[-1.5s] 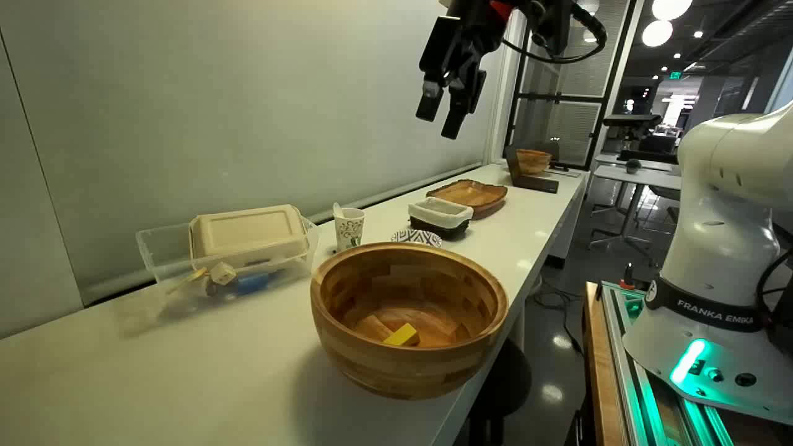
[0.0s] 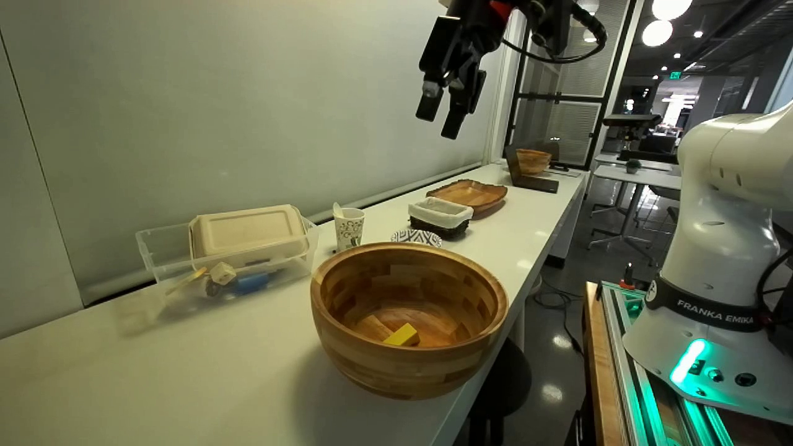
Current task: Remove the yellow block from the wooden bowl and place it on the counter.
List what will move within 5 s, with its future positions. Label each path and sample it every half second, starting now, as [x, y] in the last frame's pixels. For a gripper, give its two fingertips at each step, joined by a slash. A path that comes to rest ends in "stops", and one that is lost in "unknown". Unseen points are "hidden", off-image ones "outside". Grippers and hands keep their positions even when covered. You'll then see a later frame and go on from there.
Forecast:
gripper: [447, 138]/[425, 122] [447, 138]/[425, 122] [436, 141]/[430, 129] [425, 174]/[440, 184] [429, 204]/[453, 224] [419, 201]/[443, 223] [404, 232]/[431, 261] [402, 270]/[433, 300] [400, 293]/[434, 323] [400, 296]/[433, 326] [398, 310]/[428, 339]

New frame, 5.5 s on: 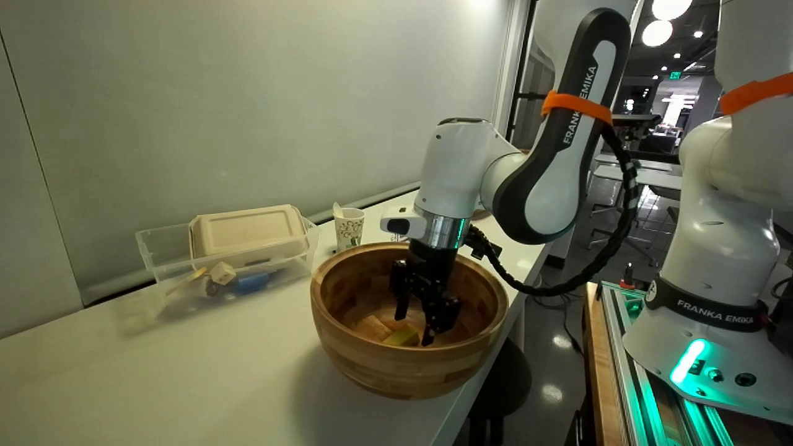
yellow block: [400, 337] [399, 337] [390, 333] [390, 307] [397, 268] [405, 228] [415, 222] [420, 223] hidden hidden hidden
gripper: [399, 320]/[425, 343] [402, 330]/[419, 345] [396, 333]/[407, 344] [395, 294]/[404, 305] [415, 239]/[418, 246] [420, 221]/[420, 227] [426, 216]/[423, 221] [437, 238]/[432, 243] [434, 261]/[430, 268] [425, 260]/[418, 269] [434, 242]/[421, 258]

